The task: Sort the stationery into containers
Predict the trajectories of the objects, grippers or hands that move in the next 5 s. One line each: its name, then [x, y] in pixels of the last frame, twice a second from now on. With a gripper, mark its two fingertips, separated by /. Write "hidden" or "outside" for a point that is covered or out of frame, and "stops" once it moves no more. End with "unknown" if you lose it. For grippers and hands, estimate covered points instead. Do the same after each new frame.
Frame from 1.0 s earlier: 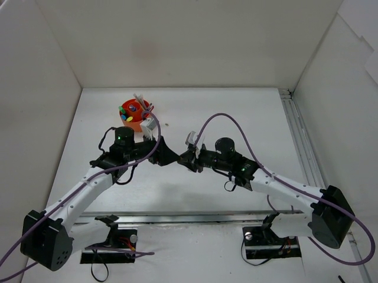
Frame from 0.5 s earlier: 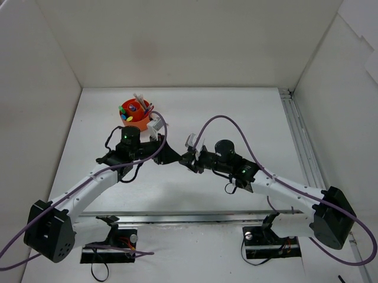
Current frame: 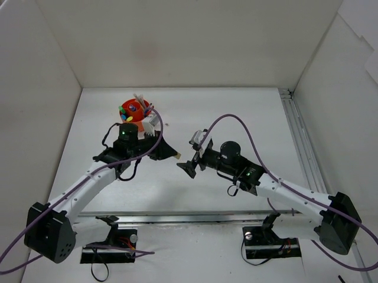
small yellow eraser: [177, 156] [121, 95] [122, 98] [123, 100] [124, 101] hidden hidden hidden hidden hidden hidden
long white eraser: hidden [191, 166] [191, 166] [191, 166] [191, 166] [191, 166] hidden hidden hidden hidden [177, 160]
robot's left gripper: [175, 151]/[176, 152] [119, 91]/[120, 91] [119, 93]/[120, 92] [124, 100]/[125, 100] [127, 99]/[128, 99] [126, 100]/[131, 100] [110, 99]/[128, 98] [95, 124]/[116, 117] [103, 135]/[123, 129] [136, 138]/[154, 136] [167, 153]/[180, 155]
robot's right gripper: [177, 163]/[188, 144] [185, 158]/[200, 141] [190, 154]/[205, 138] [190, 155]/[206, 139] [191, 153]/[207, 139] [192, 153]/[208, 139] [187, 160]/[204, 149] [182, 169]/[199, 166] [190, 165]/[192, 164] [178, 166]/[180, 164] [179, 164]/[181, 162]

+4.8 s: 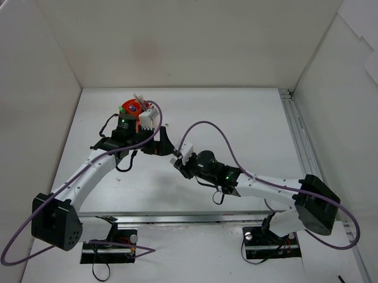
long white eraser: [174, 162] [181, 159] [184, 157] [167, 136] [130, 99] [121, 97] [123, 102] [125, 103] hidden hidden hidden
robot's left gripper: [162, 148]/[176, 150] [173, 154]/[184, 156] [183, 154]/[183, 154] [170, 140]/[171, 140] [121, 91]/[121, 91] [120, 96]/[120, 96] [122, 101]/[122, 101] [124, 100]/[124, 100] [122, 101]/[125, 101] [116, 104]/[132, 102] [87, 116]/[109, 109]
robot's right gripper: [175, 164]/[177, 162] [181, 163]/[182, 160] [182, 157]/[184, 155] [177, 161]/[193, 146] [189, 153]/[209, 142] [195, 148]/[215, 138] [194, 149]/[213, 139] [194, 149]/[213, 139] [194, 149]/[213, 139] [196, 148]/[215, 138] [209, 146]/[231, 143]

